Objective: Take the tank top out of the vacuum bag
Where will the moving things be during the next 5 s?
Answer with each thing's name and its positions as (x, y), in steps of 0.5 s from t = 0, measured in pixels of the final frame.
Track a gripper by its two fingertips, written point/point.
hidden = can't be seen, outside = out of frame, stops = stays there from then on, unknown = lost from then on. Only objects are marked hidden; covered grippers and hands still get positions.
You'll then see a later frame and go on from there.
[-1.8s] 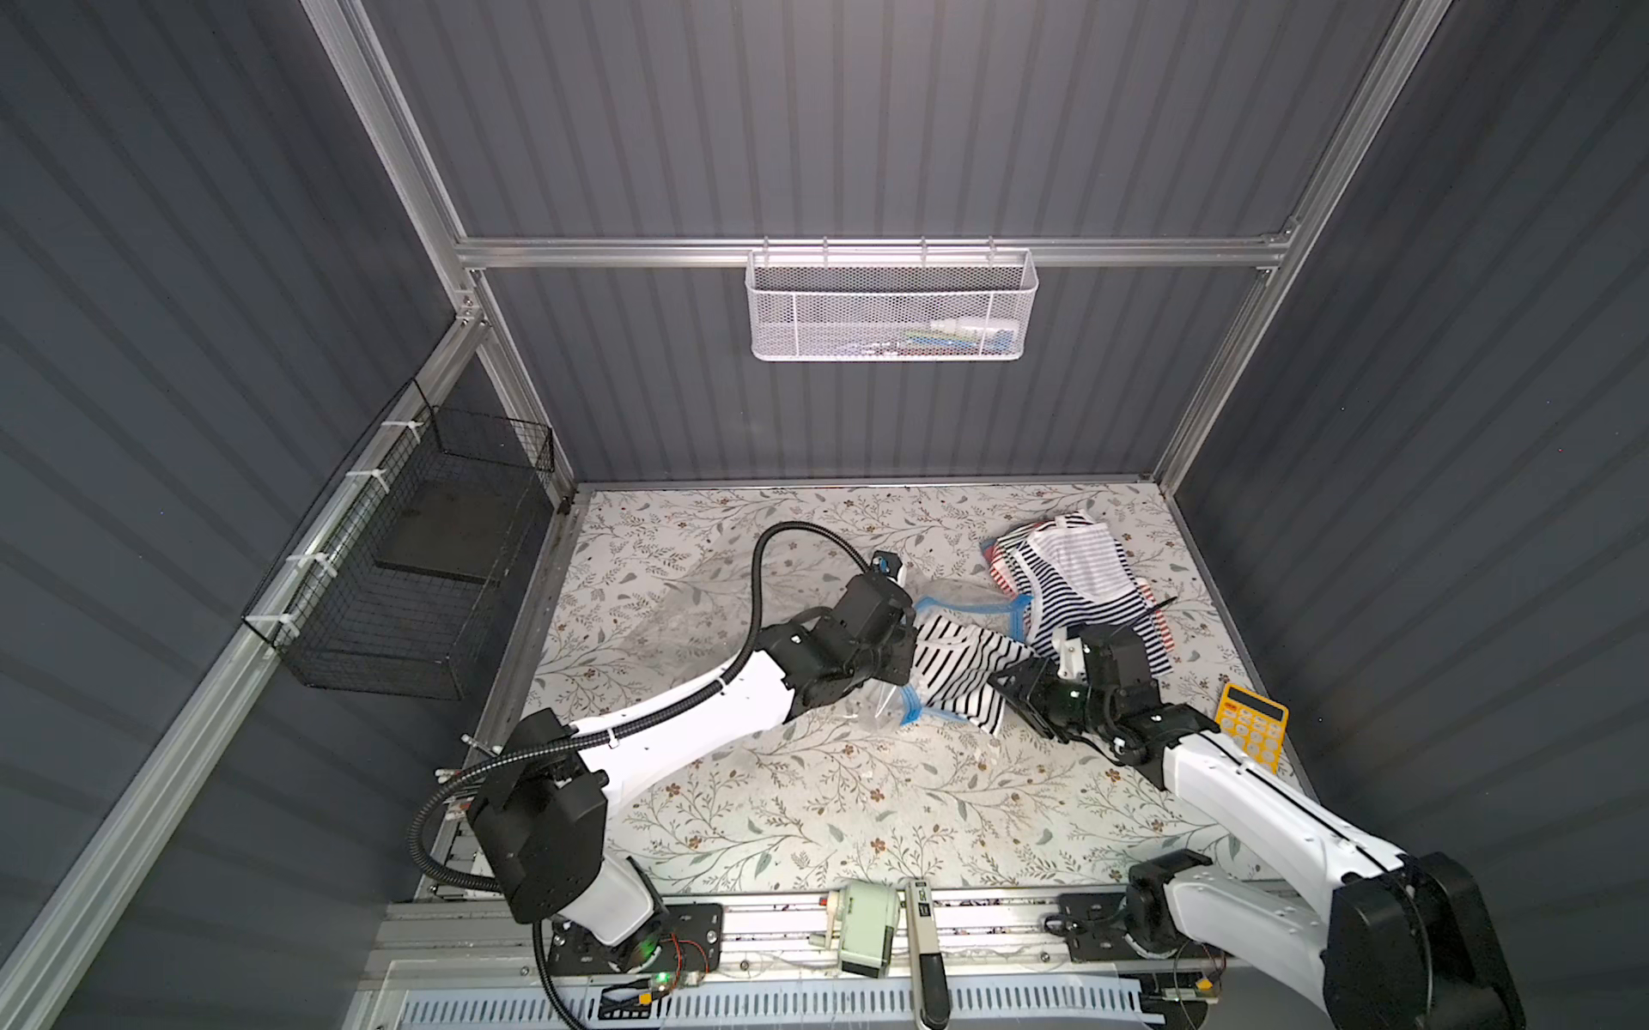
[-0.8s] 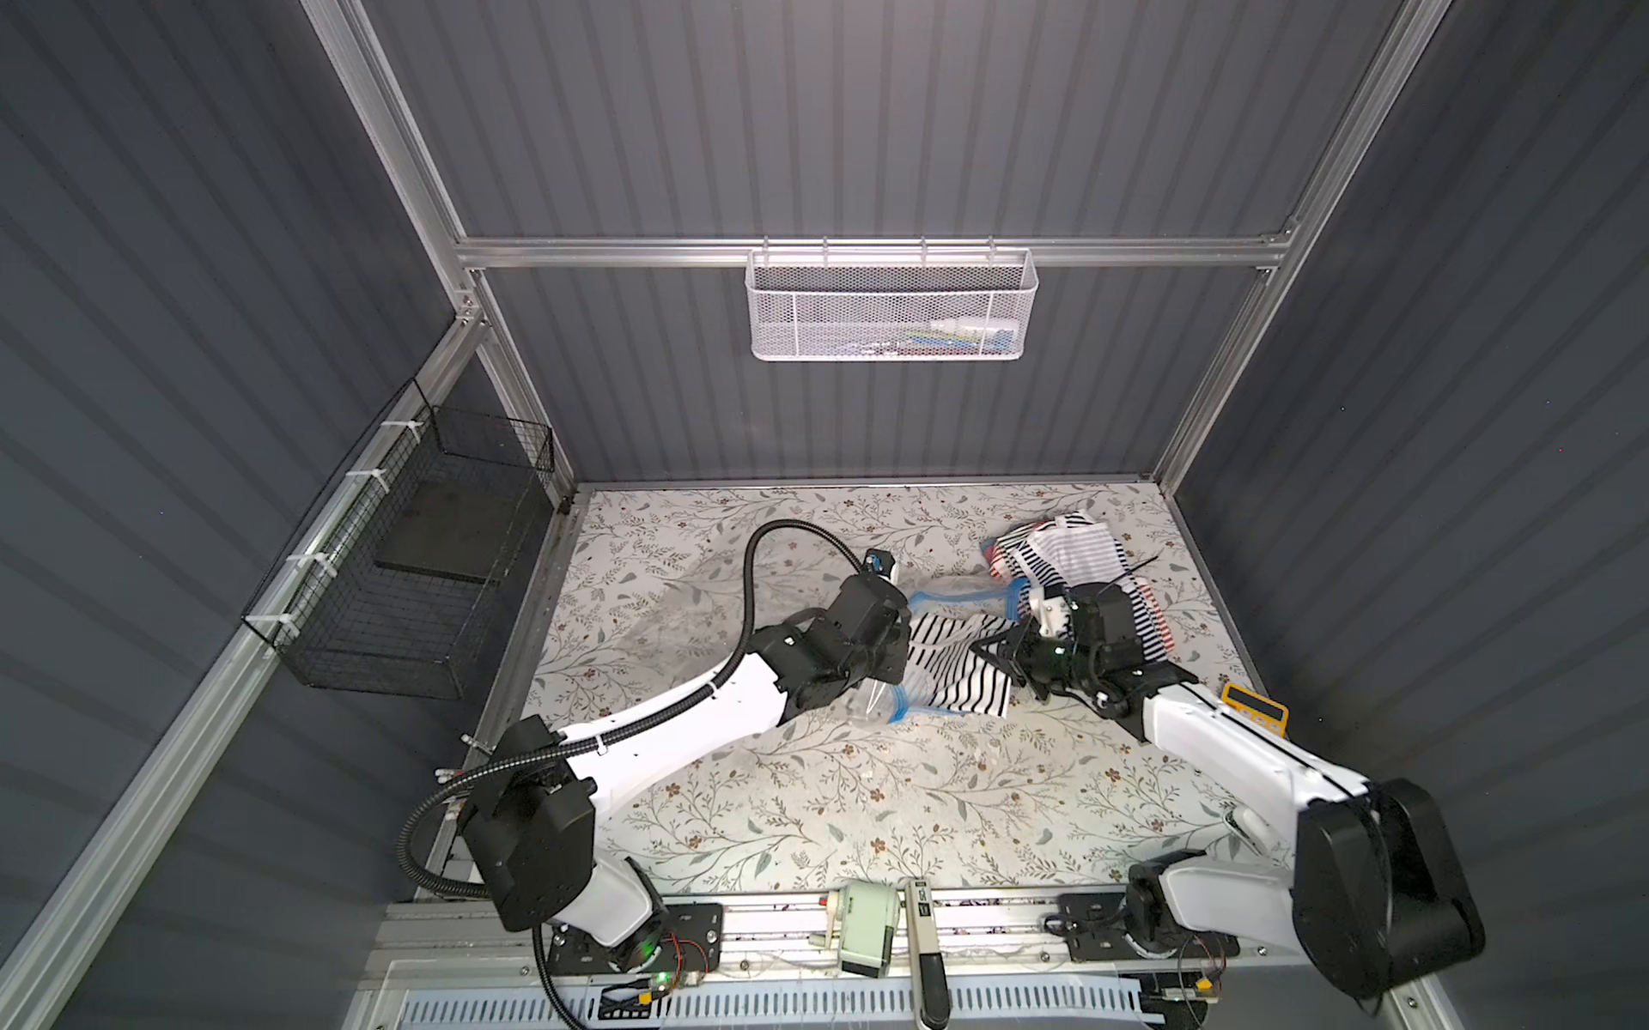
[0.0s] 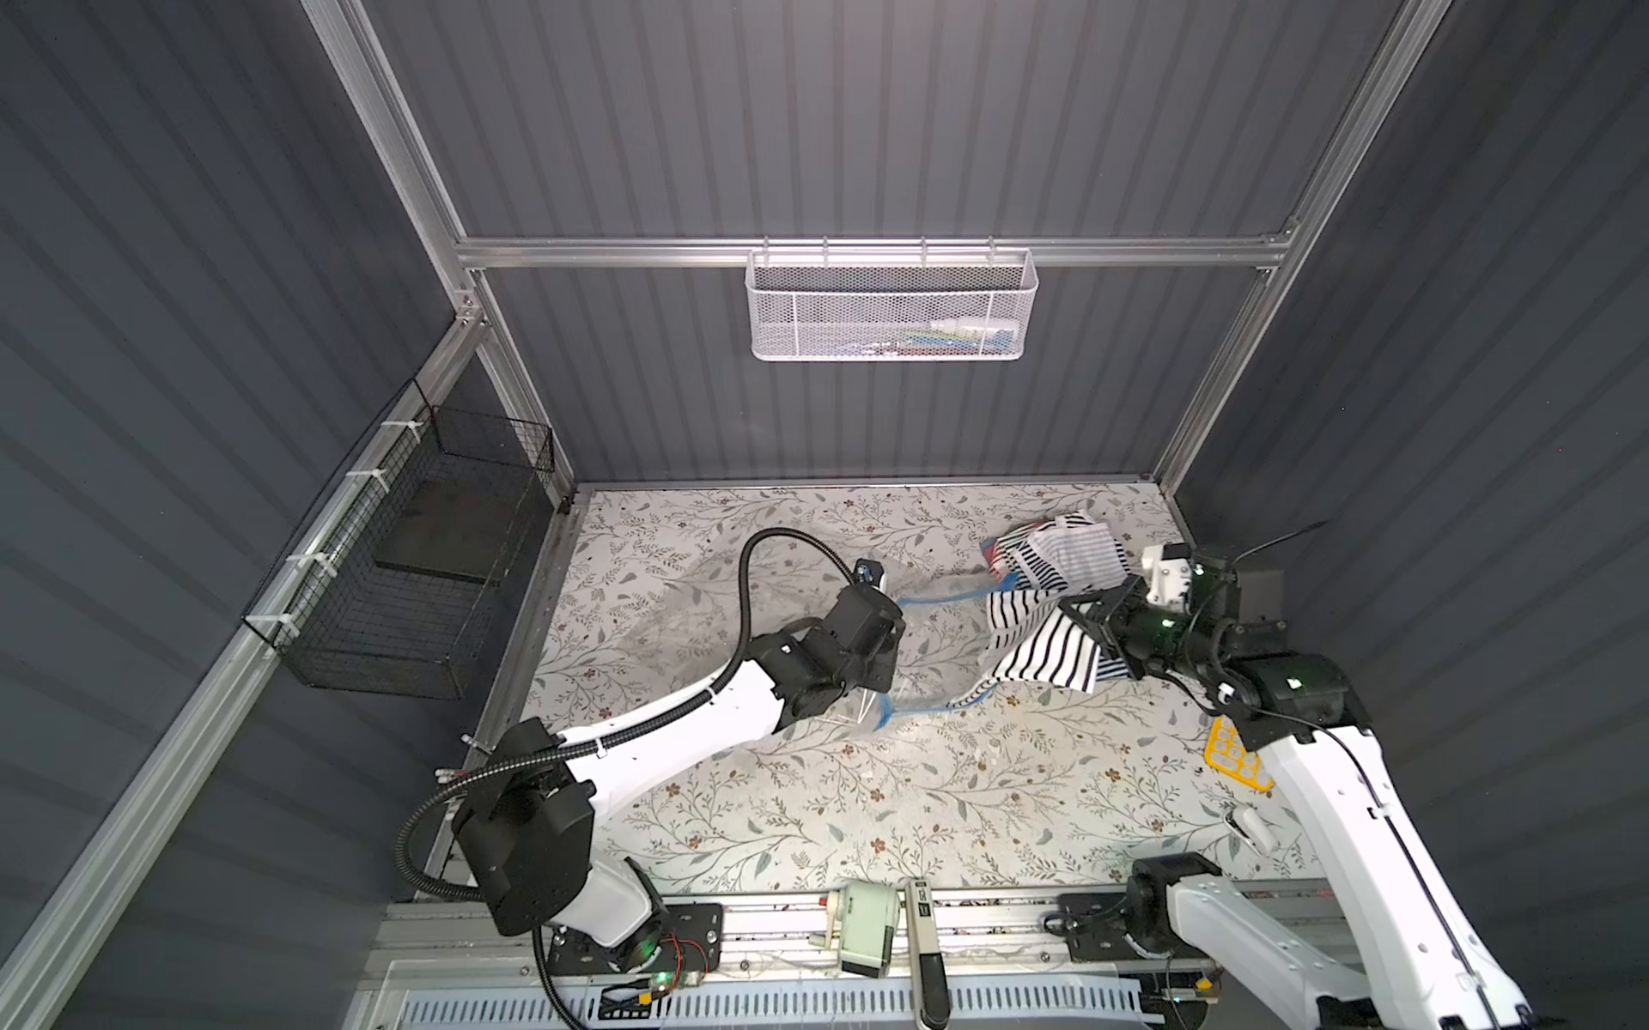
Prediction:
black-and-white striped tank top: (1041, 646) (1061, 618) (1081, 589) (1092, 561) (1094, 539) (1092, 521) (1082, 510) (1074, 505) (1070, 509) (1068, 531) (1075, 561)
left gripper: (894, 659)/(889, 669) (879, 658)/(874, 669) (864, 657)/(859, 668) stops
right gripper: (1059, 603)/(1064, 610) (1089, 566)/(1093, 574) (1118, 529)/(1122, 537) (1139, 494)/(1141, 502) (1141, 471)/(1144, 478) (1140, 451)/(1142, 459) (1126, 434)/(1129, 442) (1110, 425)/(1113, 433) (1102, 432)/(1104, 440) (1101, 473)/(1103, 481) (1107, 534)/(1107, 541)

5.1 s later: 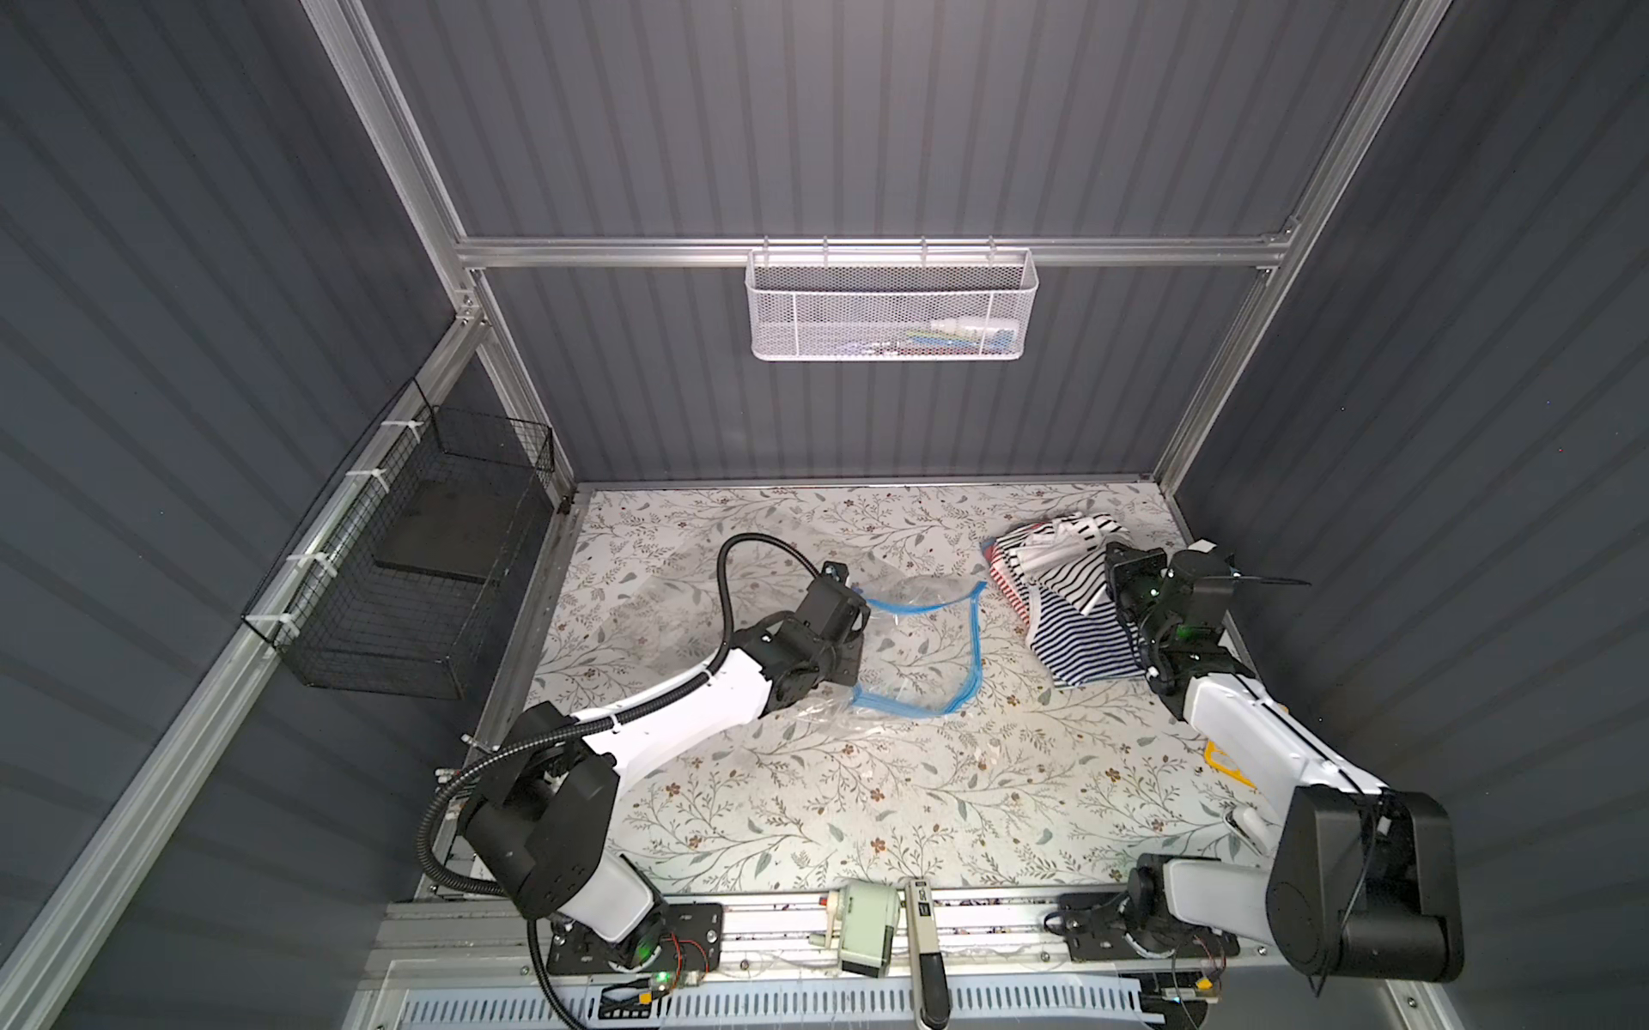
black-and-white striped tank top: (1077, 566) (1080, 581) (1084, 594) (1092, 613) stops
clear vacuum bag with blue zipper: (799, 636) (800, 636) (801, 636) (801, 636) (801, 636) (809, 623) (817, 594) (826, 575) stops
left gripper: (856, 657)/(850, 667) (857, 658)/(852, 669) (858, 659)/(853, 669) (861, 659)/(856, 669) (861, 659)/(856, 669) (871, 641)/(866, 651) (889, 605)/(884, 617) (925, 558)/(918, 596) (830, 554)/(824, 613) (613, 672)/(729, 669) (636, 651)/(727, 651)
right gripper: (1108, 546)/(1108, 554) (1103, 589)/(1105, 597) (1112, 615)/(1114, 625) (1141, 659)/(1144, 675) (1159, 677)/(1167, 700) (1178, 659)/(1188, 695) (1213, 630)/(1224, 669) (1166, 618)/(1181, 665) (1136, 626)/(1147, 677) (1105, 677)/(1105, 716) (1087, 657)/(1085, 700)

